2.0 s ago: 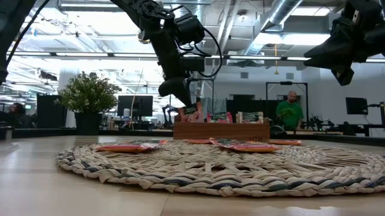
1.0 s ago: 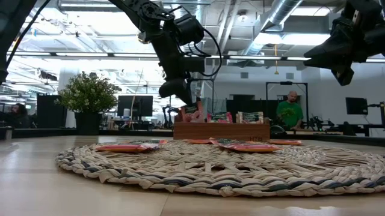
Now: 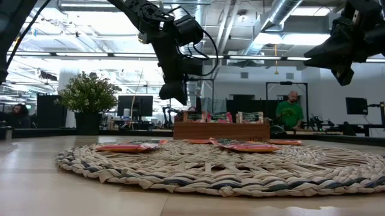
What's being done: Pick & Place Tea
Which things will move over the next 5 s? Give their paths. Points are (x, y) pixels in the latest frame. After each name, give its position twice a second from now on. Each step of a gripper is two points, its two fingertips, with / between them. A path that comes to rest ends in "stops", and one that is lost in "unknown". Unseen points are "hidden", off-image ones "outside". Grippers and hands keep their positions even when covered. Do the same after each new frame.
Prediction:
orange tea packet: (129, 147) (129, 147) (129, 147) (129, 147) (132, 145) (135, 144) (135, 145) (136, 145) (136, 144) (135, 141) (136, 123)
robot's left gripper: (186, 100)/(186, 104) (161, 78)/(159, 77) (151, 105)/(145, 102) (155, 114)/(148, 112) (149, 142)/(143, 144) (155, 139)/(149, 142) (155, 121)/(149, 122) (153, 135)/(148, 137) (152, 143)/(148, 145) (151, 147)/(150, 148) (144, 109)/(144, 109)

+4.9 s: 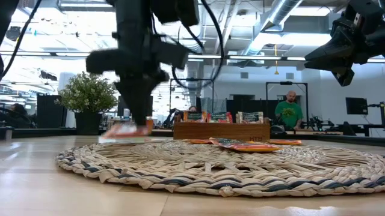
orange tea packet: (126, 131) (176, 89) (196, 99) (198, 104) (194, 108) (192, 117) (192, 118) (192, 119) hidden hidden hidden
robot's left gripper: (140, 124)/(140, 124) (179, 81)/(179, 81) (200, 88)/(200, 88) (202, 90)/(202, 90) (196, 94)/(196, 94) (194, 103)/(194, 103) (194, 103)/(194, 103) (196, 104)/(195, 106) (199, 85)/(197, 92) (203, 72)/(201, 79) (220, 78)/(215, 79)

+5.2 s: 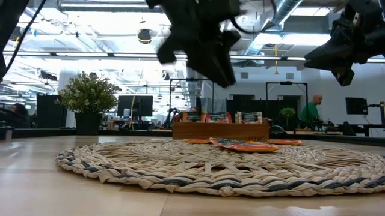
robot's left gripper: (233, 82)/(227, 85) (232, 116)/(227, 120) (228, 120)/(225, 122) (228, 120)/(223, 123) (230, 129)/(223, 133) (220, 139)/(214, 142) (218, 139)/(216, 141) (225, 120)/(224, 121) (223, 125)/(219, 127) (221, 137)/(216, 139) (217, 143)/(213, 145)

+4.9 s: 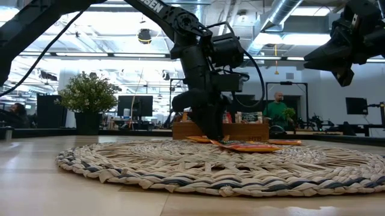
orange tea packet: (206, 139) (212, 125) (212, 114) (205, 107) (197, 100) (194, 103) (193, 111) (194, 116) (193, 119) hidden hidden
robot's left gripper: (218, 143)/(213, 145) (214, 141)/(214, 142) (218, 97)/(218, 98) (201, 89)/(201, 89) (202, 93)/(202, 93) (198, 97)/(199, 97) (192, 105)/(192, 105) (195, 108)/(195, 108) (196, 114)/(196, 114) stops

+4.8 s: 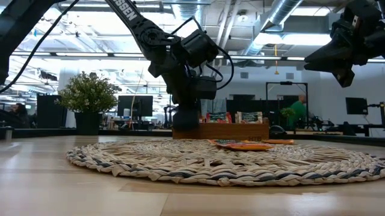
robot's left gripper: (195, 115)/(195, 115) (192, 109)/(193, 115) (197, 108)/(197, 115) (195, 106)/(194, 112) (190, 65)/(190, 72) (141, 56)/(143, 55) (104, 110)/(107, 111) (108, 112)/(112, 113) (111, 110)/(114, 111) (114, 108)/(117, 109) (114, 108)/(118, 109)
robot's right gripper: (305, 63)/(304, 68) (304, 62)/(304, 67) (304, 62)/(304, 67) (304, 62)/(304, 67) (305, 58)/(304, 64) (304, 50)/(303, 57) (301, 57)/(301, 64) (305, 84)/(306, 88) (290, 102)/(291, 104) (291, 128)/(292, 129) (288, 139)/(289, 140)

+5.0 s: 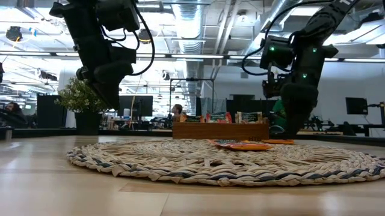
orange tea packet: (278, 142) (278, 142) (280, 139) (284, 140) (286, 120) (240, 69) (199, 50) (185, 43) (186, 46) (187, 51) (189, 77)
robot's left gripper: (114, 108)/(118, 109) (115, 108)/(118, 109) (116, 107)/(120, 108) (119, 107)/(122, 108) (134, 102)/(138, 102) (166, 60)/(171, 57) (183, 30)/(187, 23) (180, 32)/(184, 25) (184, 37)/(187, 32) (186, 42)/(186, 42) (187, 65)/(187, 65)
robot's right gripper: (288, 139)/(289, 140) (283, 138)/(283, 138) (290, 149)/(290, 148) (294, 147)/(294, 147) (303, 124)/(303, 124) (251, 56)/(251, 56) (211, 45)/(211, 45) (194, 35)/(194, 35) (193, 35)/(193, 35) (194, 36)/(194, 36) (240, 70)/(239, 69)

